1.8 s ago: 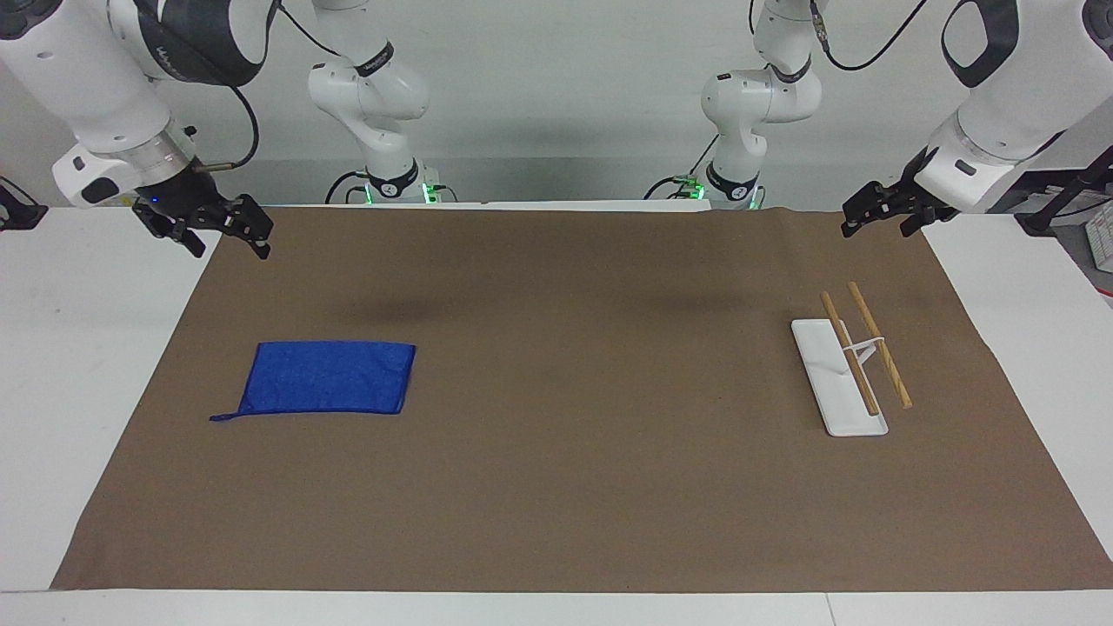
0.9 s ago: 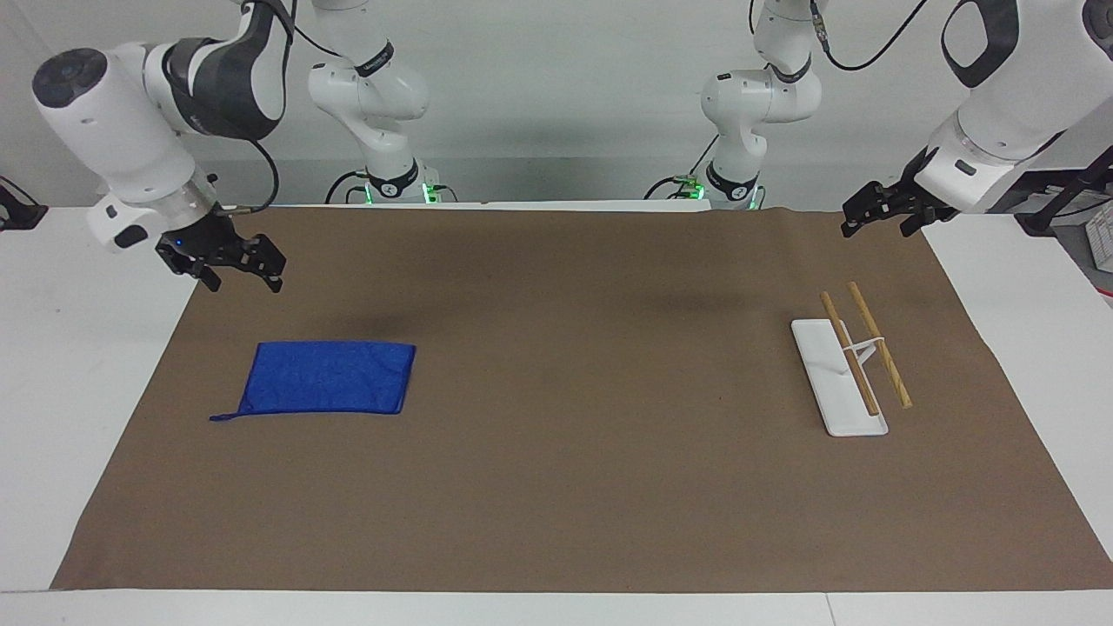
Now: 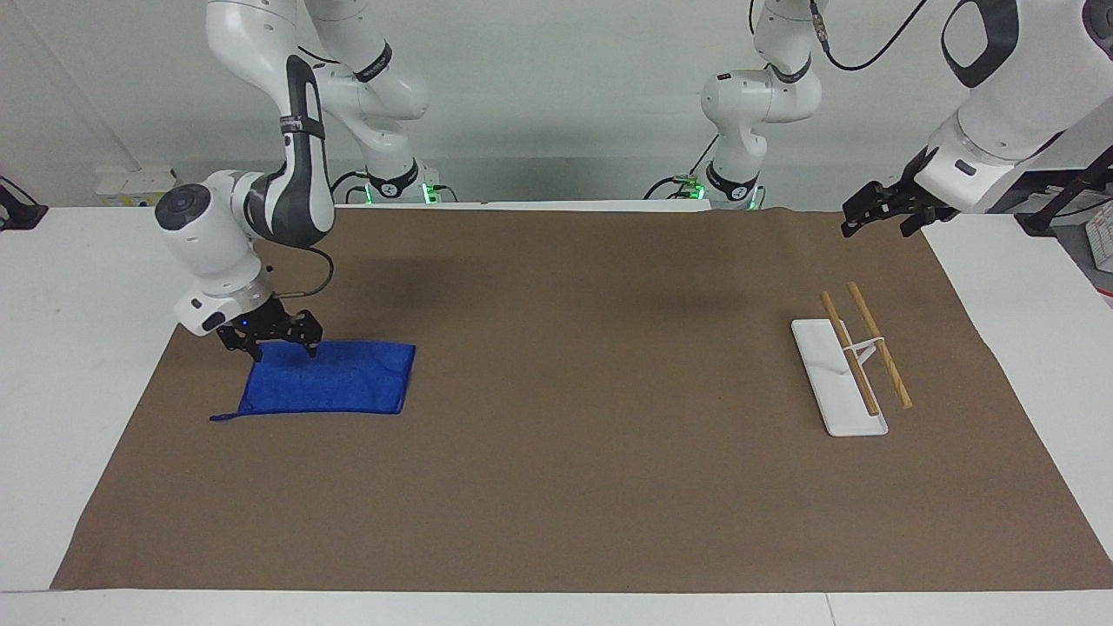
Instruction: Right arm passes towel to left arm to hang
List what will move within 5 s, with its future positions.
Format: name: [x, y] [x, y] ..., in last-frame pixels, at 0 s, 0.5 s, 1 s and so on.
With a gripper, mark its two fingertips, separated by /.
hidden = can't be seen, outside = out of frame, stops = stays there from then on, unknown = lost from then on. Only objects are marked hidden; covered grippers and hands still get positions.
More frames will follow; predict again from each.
blue towel: [327, 377] [327, 377] [325, 377] [328, 375] [377, 352] [461, 324] [602, 293] [692, 263] [730, 243] stops
robot's left gripper: [849, 232]/[904, 230] [849, 232]/[904, 230] [849, 232]/[904, 230] [849, 232]/[904, 230] [849, 232]/[904, 230] [849, 232]/[904, 230] [850, 247]/[892, 230] [830, 278]/[831, 242] [820, 276]/[805, 234] [799, 275]/[785, 231] [774, 276]/[763, 234]
robot's right gripper: [262, 360]/[312, 355] [271, 376]/[317, 370] [281, 378]/[311, 374] [295, 376]/[297, 375] [331, 343]/[334, 344] [457, 306]/[459, 307] [596, 275]/[598, 276] [688, 238]/[689, 239] [724, 226]/[725, 227] [730, 225]/[731, 227] [735, 222]/[736, 223]

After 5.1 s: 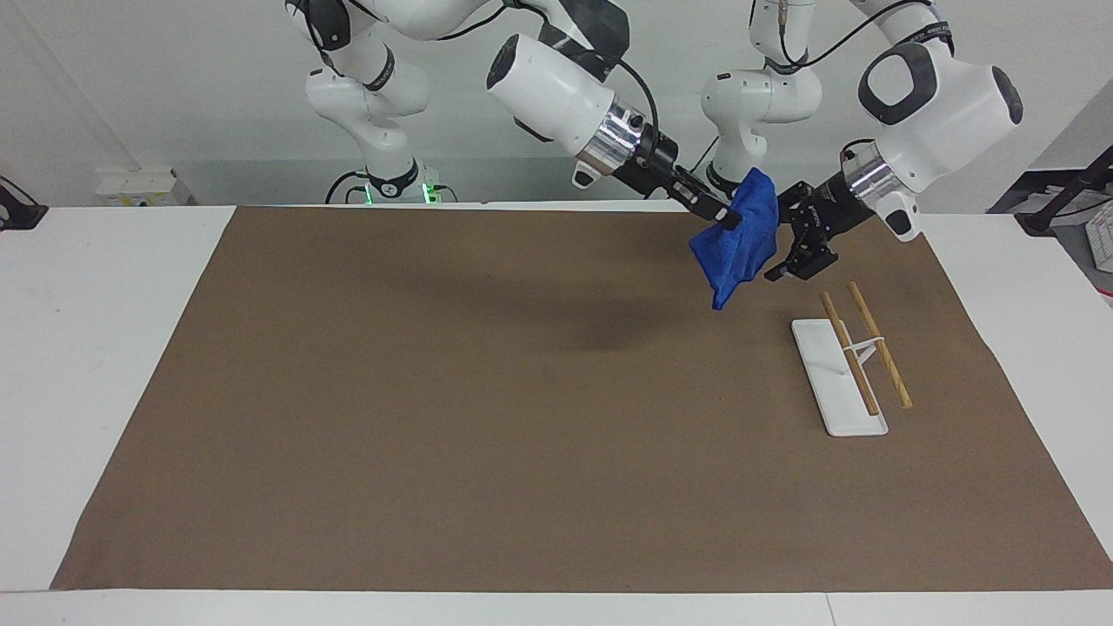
blue towel: [736, 238] [736, 238] [737, 239] [727, 272] [748, 301] [769, 317] [808, 320] [824, 330] [831, 340] [828, 343] [823, 347]
robot's left gripper: [771, 278]/[759, 237] [763, 273]/[757, 254] [764, 267]/[763, 266] [765, 269]/[765, 268] [773, 272]/[773, 271] [807, 291]/[807, 290] [846, 305]/[847, 304] [860, 313]/[860, 313] [871, 321]/[872, 321] [863, 322]/[865, 323] [861, 323]/[863, 324]
robot's right gripper: [735, 222]/[737, 224] [735, 223]/[737, 224] [736, 223]/[737, 224] [734, 223]/[738, 227] [718, 215]/[741, 231] [646, 273]/[685, 271] [477, 320]/[525, 315] [318, 310]/[373, 314] [257, 279]/[315, 285] [245, 273]/[302, 280] [237, 271]/[295, 276]

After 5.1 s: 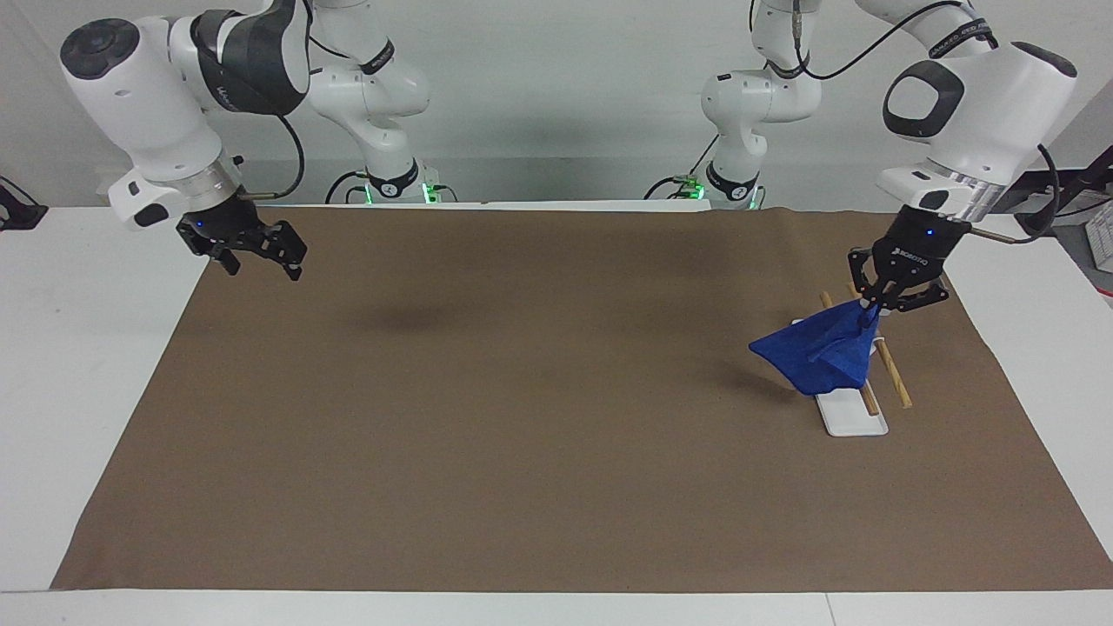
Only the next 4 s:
blue towel: [823, 348] [862, 348] [874, 347] [877, 346] [879, 345] [863, 353] stops
robot's left gripper: [867, 324]/[868, 324] [919, 330]/[921, 330] [954, 325]/[956, 326] [949, 324]/[951, 325] [960, 324]/[962, 325] [942, 317]/[983, 328] [921, 308]/[967, 312] [887, 263]/[935, 262] [862, 229]/[915, 228]

